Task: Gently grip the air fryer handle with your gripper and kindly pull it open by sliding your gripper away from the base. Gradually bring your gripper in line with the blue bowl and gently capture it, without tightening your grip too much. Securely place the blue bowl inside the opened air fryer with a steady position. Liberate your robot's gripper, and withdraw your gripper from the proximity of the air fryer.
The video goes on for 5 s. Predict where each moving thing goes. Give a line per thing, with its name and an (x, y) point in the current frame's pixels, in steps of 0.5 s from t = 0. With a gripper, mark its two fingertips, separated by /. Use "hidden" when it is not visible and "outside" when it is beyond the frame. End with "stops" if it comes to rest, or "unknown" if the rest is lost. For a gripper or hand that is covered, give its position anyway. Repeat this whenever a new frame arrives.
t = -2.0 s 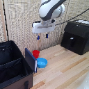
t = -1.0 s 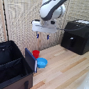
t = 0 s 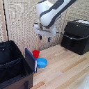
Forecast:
gripper: (49, 41)/(42, 39) (50, 42)/(44, 40) (53, 43)/(47, 41) (57, 41)/(51, 40) (63, 41)/(56, 40) (69, 42)/(63, 40) (73, 42)/(67, 40) (74, 43)/(69, 40) (73, 43)/(69, 41) (73, 43)/(70, 42) (72, 44)/(69, 43)

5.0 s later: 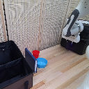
black air fryer drawer: (76, 42) (74, 43) (73, 43) (71, 44) (69, 45) (68, 46) (67, 47) stops
gripper: (72, 44)/(69, 43) (70, 44)/(68, 43) (69, 44)/(66, 43) (66, 45)/(63, 44) (63, 47)/(61, 45) (62, 48)/(59, 47) (60, 50)/(58, 49) (61, 48)/(56, 46) (63, 40)/(57, 38) (63, 38)/(55, 37) (61, 41)/(52, 40)

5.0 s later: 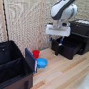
blue bowl: (42, 63) (42, 63) (42, 63) (42, 63) (42, 63) (42, 63) (40, 63) (39, 56) (39, 49) (38, 42) (43, 38)
gripper: (61, 41)/(52, 40) (58, 46)/(49, 45) (54, 51)/(45, 51) (53, 55)/(45, 56) (52, 60)/(44, 61) (49, 62)/(43, 63) (47, 63)/(45, 63) (46, 58)/(46, 58) (46, 48)/(46, 48) (44, 42)/(44, 42) (46, 36)/(46, 36)

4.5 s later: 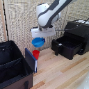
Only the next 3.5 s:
blue bowl: (38, 42) (43, 38) (48, 33) (54, 33) (60, 34) (62, 37) (63, 41) (63, 45)
gripper: (44, 42)/(44, 42) (46, 36)/(46, 36) (53, 33)/(53, 33) (59, 32)/(59, 32) (66, 33)/(66, 33) (69, 39)/(68, 39) (70, 44)/(70, 44) (72, 43)/(69, 43)

